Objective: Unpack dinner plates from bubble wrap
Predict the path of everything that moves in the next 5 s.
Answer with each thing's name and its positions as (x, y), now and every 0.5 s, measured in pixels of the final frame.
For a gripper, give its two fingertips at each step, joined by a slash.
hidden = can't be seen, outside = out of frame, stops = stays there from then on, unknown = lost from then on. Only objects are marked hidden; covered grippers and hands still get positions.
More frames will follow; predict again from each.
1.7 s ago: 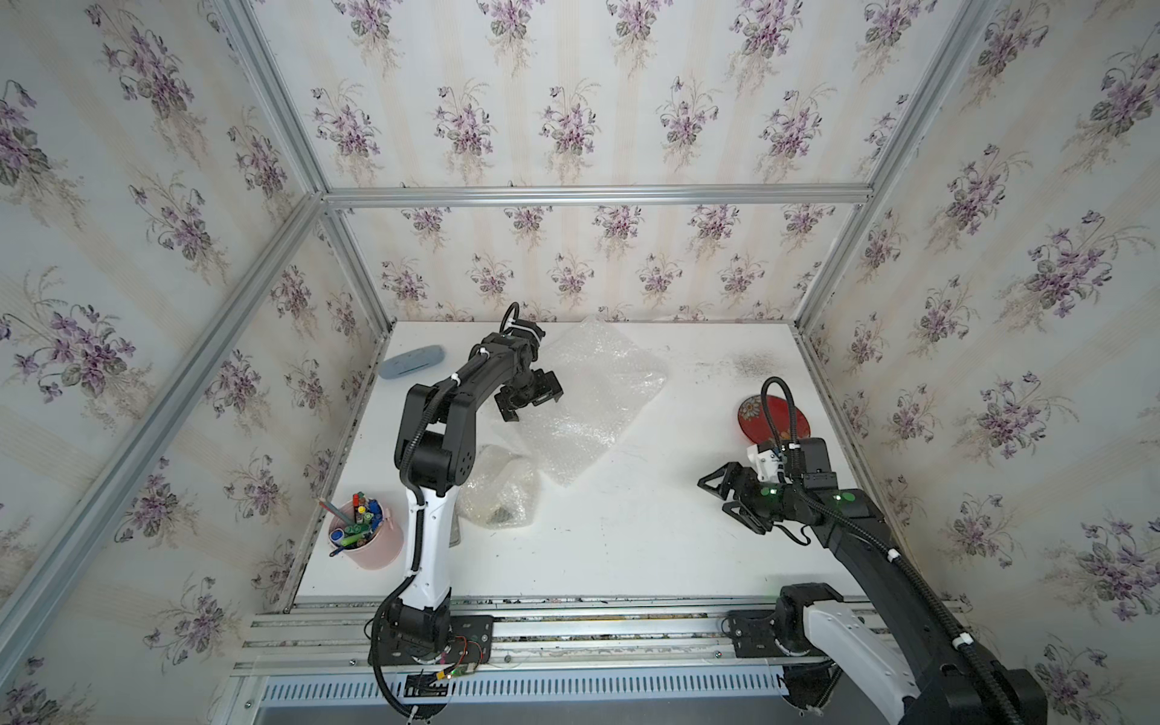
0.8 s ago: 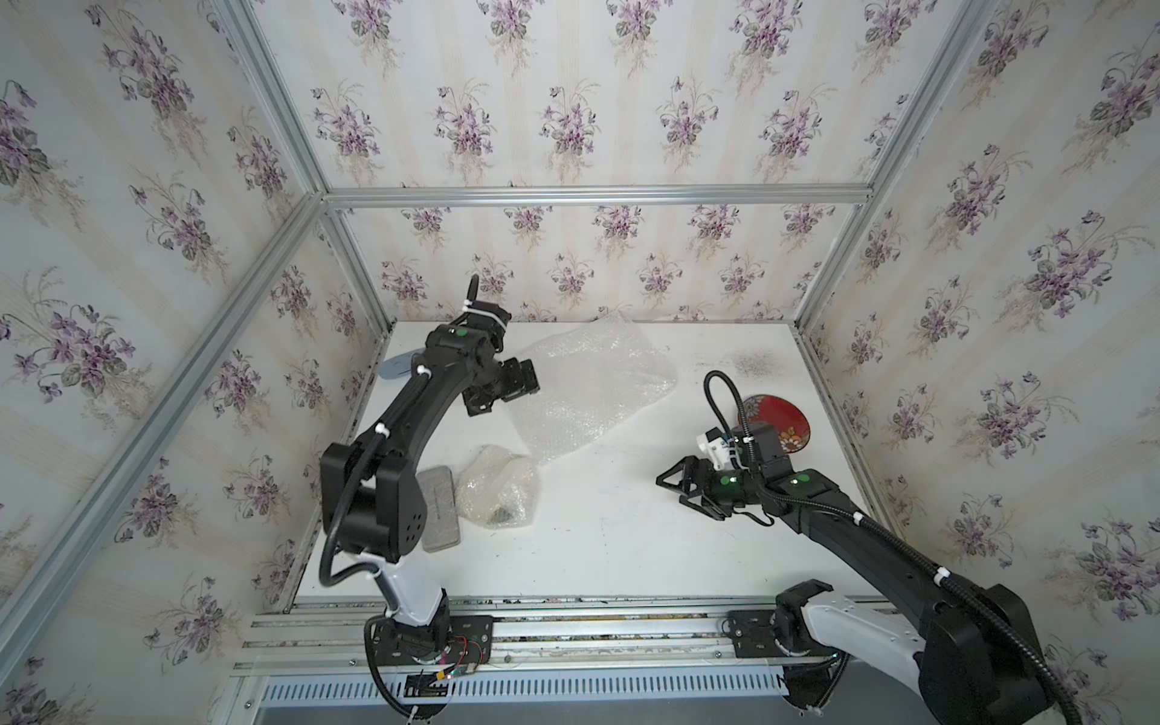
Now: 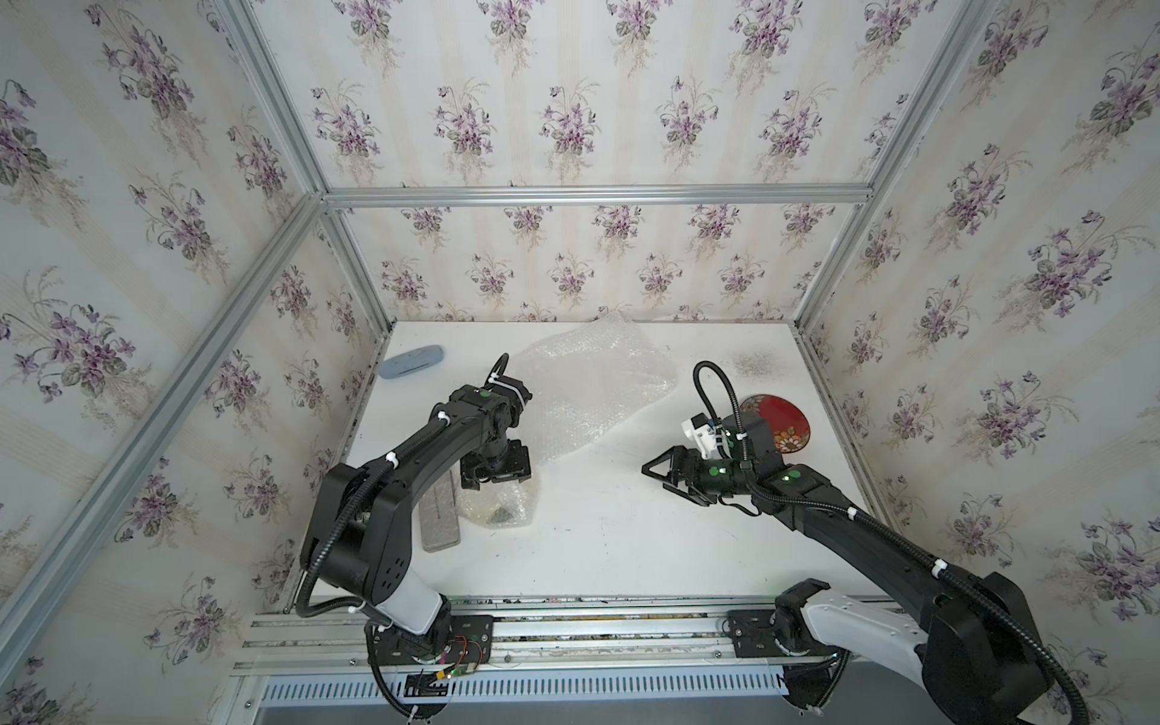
clear bubble wrap sheet: (497, 488) (535, 493) (573, 498) (611, 504) (579, 515) (554, 533) (584, 521) (620, 511) (635, 512) (639, 512) (646, 513)
cream plate with dark patch: (497, 489) (535, 494) (573, 499) (611, 504) (577, 515) (552, 533) (583, 521) (618, 511) (633, 512) (637, 512) (644, 513)
robot's left gripper: (480, 487)/(519, 481) (523, 486)/(527, 486) (618, 493)/(621, 494) (621, 497)/(622, 497) (582, 509)/(583, 510) (559, 522)/(561, 522) (576, 506)/(577, 507) (644, 502)/(647, 502) (627, 499)/(659, 506) (640, 509)/(652, 512) (654, 502)/(655, 503)
robot's right gripper: (643, 471)/(662, 485) (656, 473)/(679, 486) (682, 472)/(706, 488) (691, 487)/(718, 505) (658, 446)/(678, 465) (571, 429)/(593, 441) (612, 423)/(635, 439) (688, 449)/(713, 465) (699, 480)/(727, 495) (693, 490)/(717, 501) (682, 511)/(704, 523)

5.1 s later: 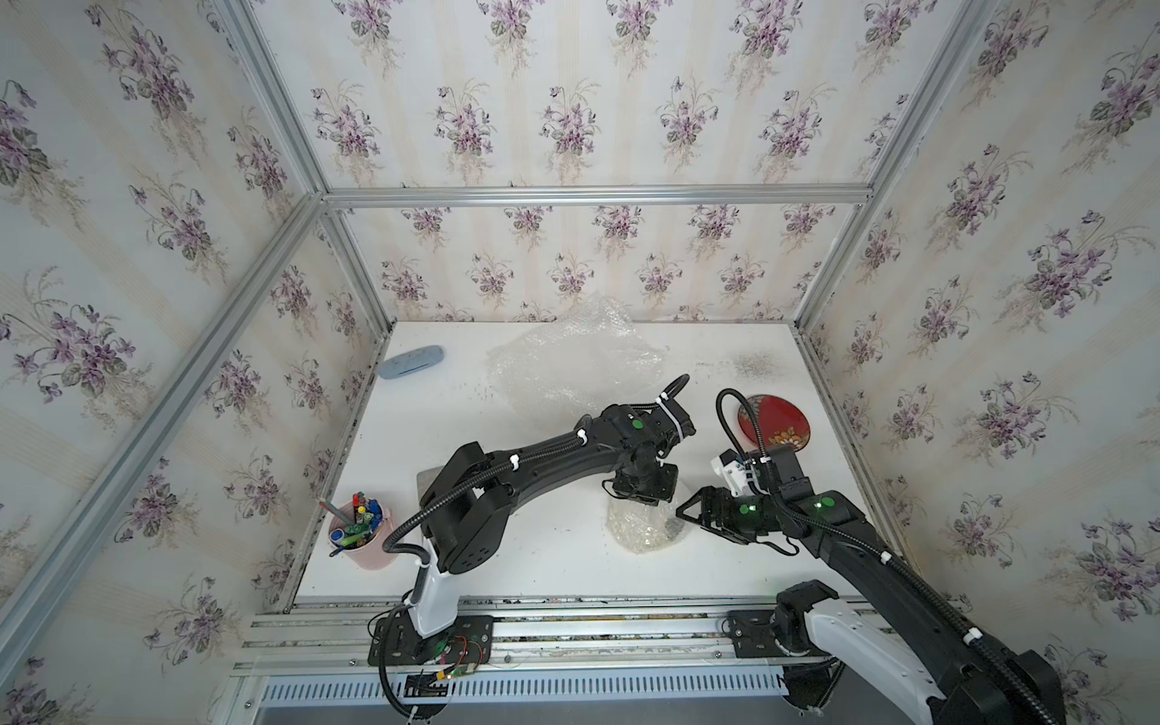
clear bubble wrap sheet: (647, 513) (651, 514) (651, 508) (651, 505) (646, 504) (637, 500) (625, 497) (616, 497) (616, 497) (623, 500) (643, 498)
cream plate with dark patch: (645, 513) (648, 514) (649, 507) (649, 504) (641, 504) (627, 500) (612, 497) (604, 497) (604, 497) (611, 500) (633, 498)
robot's left gripper: (656, 503)/(657, 503) (667, 504)/(668, 504) (666, 499)/(668, 499) (663, 497)/(664, 497) (648, 496)/(649, 497) (614, 491)/(616, 492) (612, 488)/(642, 495) (574, 486)/(611, 487) (547, 485)/(580, 482) (584, 480)/(601, 477) (612, 472)/(613, 472)
robot's right gripper: (678, 513)/(701, 524) (677, 494)/(702, 503) (670, 496)/(692, 505) (661, 512)/(684, 519) (678, 500)/(679, 500) (695, 493)/(695, 494) (696, 474)/(711, 483) (645, 466)/(669, 473) (606, 483)/(629, 487) (637, 500)/(639, 501) (667, 502)/(668, 503)

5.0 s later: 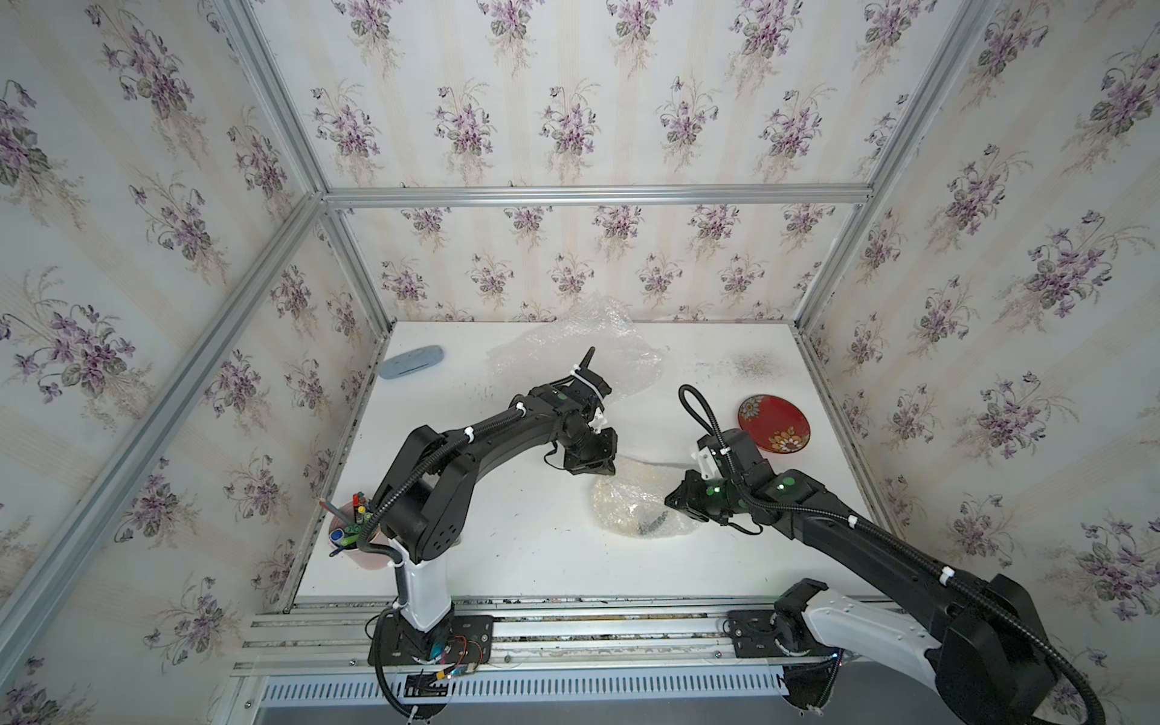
clear bubble wrap sheet: (643, 498) (647, 499) (651, 500) (654, 498) (654, 498) (654, 498) (663, 500) (669, 492) (667, 478) (662, 467) (658, 464)
cream plate with dark patch: (633, 498) (636, 500) (638, 502) (638, 502) (638, 502) (638, 502) (647, 502) (655, 493) (655, 481) (653, 470) (650, 468)
robot's left gripper: (612, 472)/(613, 472) (626, 473)/(640, 470) (597, 471)/(640, 467) (555, 497)/(602, 491) (526, 518)/(573, 505) (522, 526)/(569, 511) (560, 530)/(606, 519) (594, 518)/(636, 502) (616, 507)/(653, 490) (645, 483)/(654, 479) (632, 488)/(637, 486)
robot's right gripper: (667, 502)/(668, 503) (670, 511)/(671, 512) (669, 487)/(686, 495) (649, 457)/(681, 457) (606, 469)/(639, 460) (606, 477)/(635, 465) (636, 475)/(637, 475) (648, 469)/(648, 469) (646, 464)/(647, 464) (650, 461)/(651, 461) (671, 456)/(671, 457)

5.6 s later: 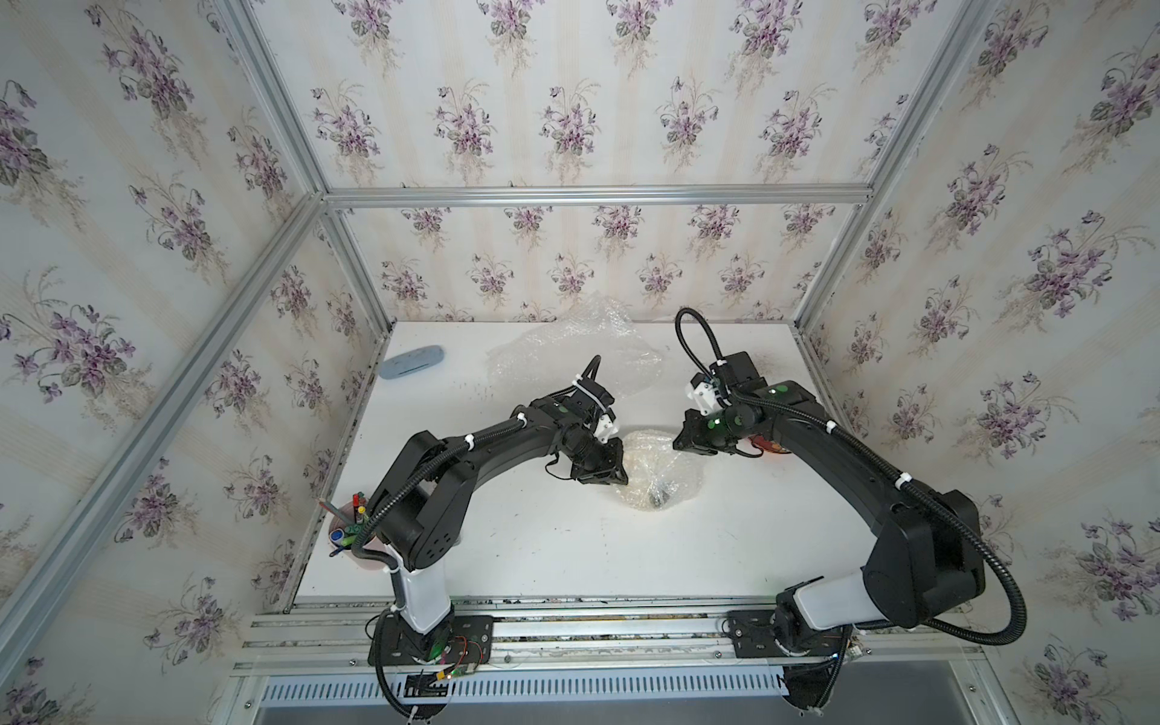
clear bubble wrap sheet: (656, 468) (649, 475) (651, 466) (655, 468) (656, 470) (662, 473) (676, 480) (668, 485) (662, 489) (657, 491) (652, 490)
cream plate with dark patch: (645, 471) (637, 478) (642, 470) (645, 473) (644, 474) (648, 478) (659, 491) (650, 506) (646, 511) stops
robot's left gripper: (620, 483)/(625, 482) (615, 488)/(620, 487) (621, 479)/(626, 478) (623, 484)/(628, 482) (619, 482)/(624, 481) (617, 482)/(623, 482) (633, 498)/(638, 498) (622, 512)/(629, 512) (617, 519)/(624, 519) (614, 526)/(621, 525) (602, 521)/(633, 519)
robot's right gripper: (677, 445)/(678, 445) (665, 449)/(684, 453) (648, 467)/(676, 469) (654, 462)/(659, 463) (678, 456)/(679, 457) (690, 443)/(690, 443) (701, 425)/(704, 426) (707, 395)/(722, 402) (672, 486)/(677, 490) (666, 456)/(671, 460) (680, 423)/(686, 428)

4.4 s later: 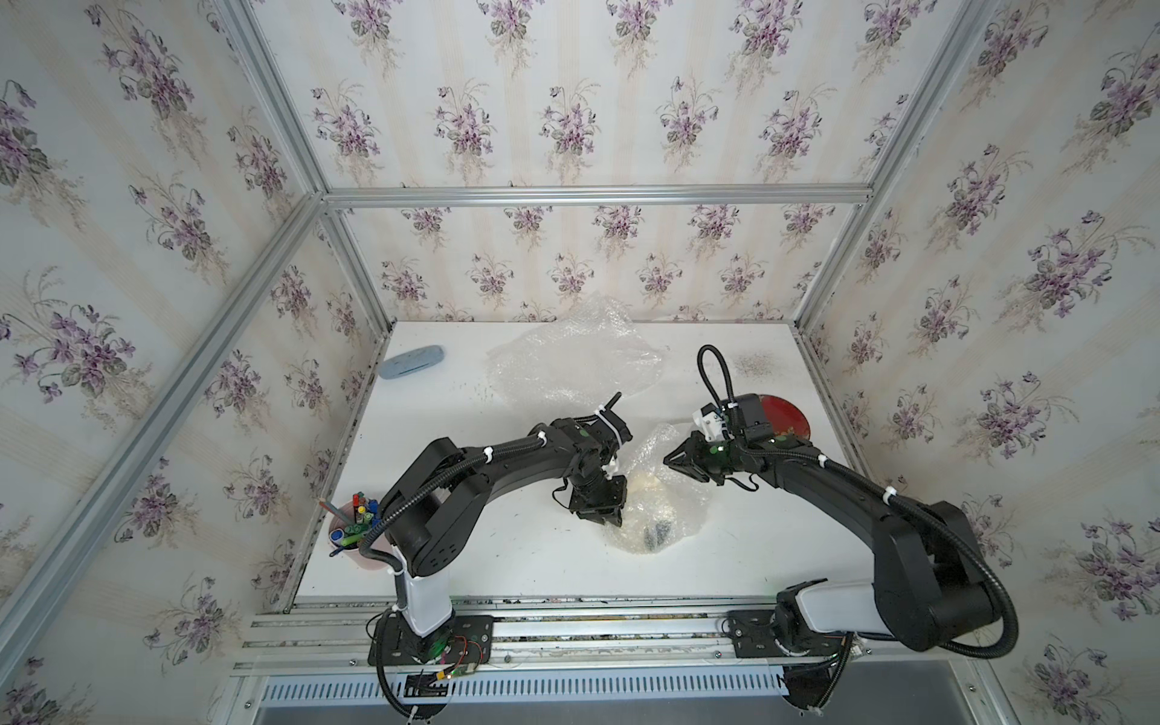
clear bubble wrap sheet: (658, 491) (652, 489) (649, 493) (647, 495) (649, 496) (659, 515) stops
robot's left gripper: (613, 525)/(621, 525) (606, 524)/(629, 523) (583, 515)/(628, 508) (589, 501)/(632, 492) (588, 511)/(633, 506) (615, 548)/(663, 552) (602, 541)/(650, 544) (590, 534)/(637, 534) (599, 512)/(644, 514) (593, 503)/(639, 506) (612, 481)/(652, 504)
robot's right gripper: (664, 461)/(669, 465) (677, 428)/(683, 433) (675, 462)/(688, 469) (659, 461)/(672, 467) (656, 470)/(669, 475) (675, 474)/(687, 479) (677, 523)/(684, 527) (676, 533)/(686, 539) (674, 530)/(684, 536) (669, 499)/(678, 505) (680, 502)/(689, 508)

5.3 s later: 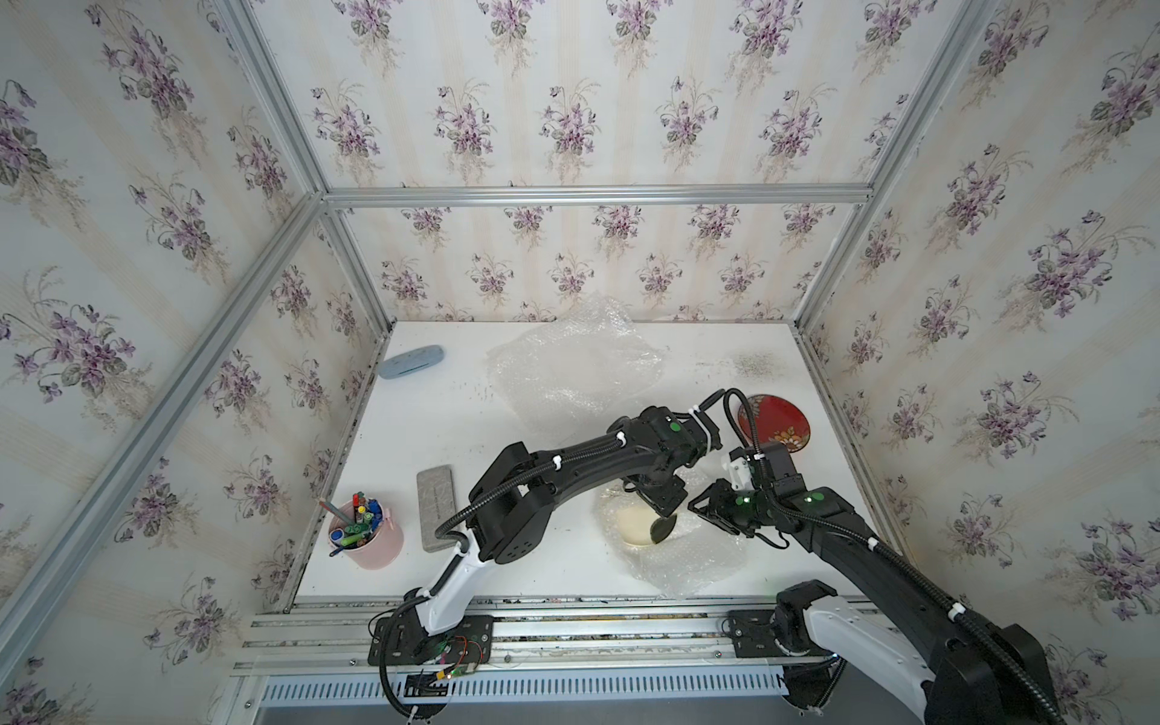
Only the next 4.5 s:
clear bubble wrap sheet: (663, 517) (663, 517) (663, 517) (663, 517) (660, 513) (654, 508) (651, 505) (648, 500) (643, 493) (635, 490)
robot's left gripper: (630, 480)/(661, 509) (630, 480)/(648, 501) (623, 482)/(645, 507) (626, 496)/(632, 503) (600, 483)/(602, 484) (562, 497)/(570, 498) (529, 502)/(561, 499) (532, 484)/(580, 476) (560, 496)/(593, 493) (552, 524)/(561, 523)
robot's right gripper: (688, 507)/(698, 513) (688, 506)/(697, 513) (686, 500)/(695, 506) (685, 500)/(694, 506) (679, 502)/(688, 508) (680, 519)/(688, 525) (680, 524)/(688, 529) (668, 478)/(676, 482) (658, 486)/(665, 489) (680, 537)/(689, 542)

